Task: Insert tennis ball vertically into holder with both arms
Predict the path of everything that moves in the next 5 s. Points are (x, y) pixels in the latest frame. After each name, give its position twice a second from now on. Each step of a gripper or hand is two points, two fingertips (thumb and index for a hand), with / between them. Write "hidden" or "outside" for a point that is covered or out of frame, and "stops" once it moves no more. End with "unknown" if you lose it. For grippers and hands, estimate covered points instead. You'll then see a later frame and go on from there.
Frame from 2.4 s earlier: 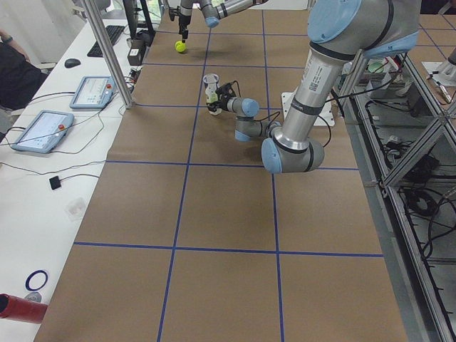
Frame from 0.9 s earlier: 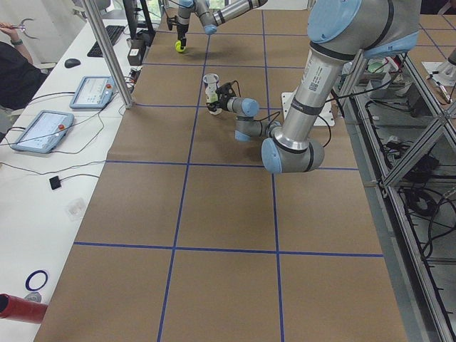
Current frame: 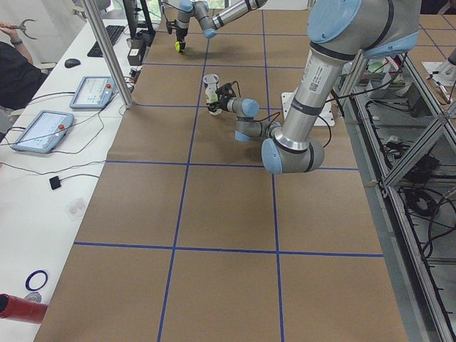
yellow tennis ball: (180, 47) (173, 42) (165, 38) (176, 47) (190, 56) (205, 65) (207, 70) (209, 74) (211, 78) stops
robot's right gripper: (181, 53)/(179, 44) (174, 48)/(172, 42) (164, 43)/(165, 38) (167, 52)/(171, 51) (186, 59)/(189, 58) (201, 69)/(204, 68) (206, 75)/(208, 73) (208, 75)/(210, 73) (209, 72)/(212, 69) stops

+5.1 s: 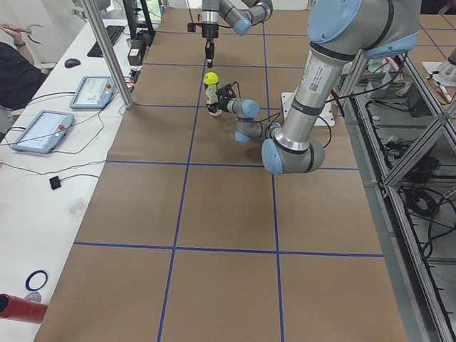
yellow tennis ball: (211, 79) (212, 89) (212, 97) (213, 98) stops
robot's right gripper: (209, 69)/(209, 69) (210, 75)/(210, 75) (210, 75)/(210, 75) (208, 70)/(208, 70) (208, 69)/(208, 69) (208, 69)/(208, 69) (208, 69)/(208, 69) (205, 64)/(205, 64) (203, 60)/(205, 60) (201, 55)/(205, 55) (201, 54)/(204, 55)

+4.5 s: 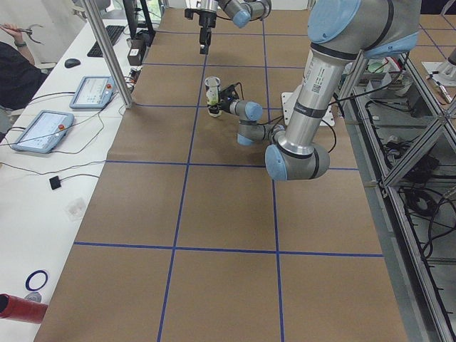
robot's left gripper: (208, 105)/(221, 97) (209, 105)/(221, 97) (213, 110)/(225, 102) (223, 111)/(236, 103) (226, 109)/(240, 101) (191, 124)/(204, 112) (161, 162)/(175, 147) (152, 206)/(164, 186) (159, 239)/(174, 216) (181, 275)/(193, 249) (185, 261)/(192, 234)
robot's right gripper: (201, 55)/(205, 55) (201, 54)/(204, 55) (200, 54)/(204, 54) (200, 54)/(203, 54) (196, 42)/(200, 42) (193, 26)/(196, 26) (196, 27)/(196, 24) (205, 25)/(203, 18) (214, 12)/(212, 5) (216, 8)/(215, 1) (230, 10)/(230, 4)

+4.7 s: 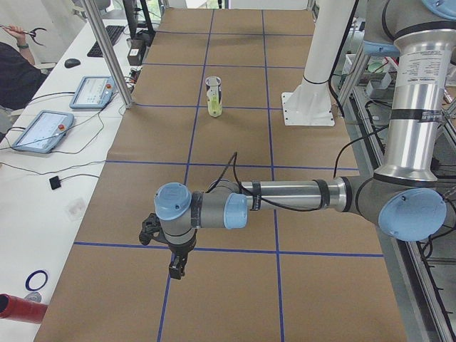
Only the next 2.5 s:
person's hand: (19, 29)/(24, 32) (18, 25)/(23, 28) (17, 21)/(22, 24) (16, 18)/(21, 20) (16, 13)/(20, 13) (16, 11)/(20, 9)
robot's left gripper: (182, 274)/(192, 247) (187, 259)/(193, 232) (191, 256)/(197, 229) (193, 251)/(197, 224) stops
robot's right gripper: (220, 9)/(219, 2) (232, 9)/(232, 4) (231, 5)/(231, 1) stops

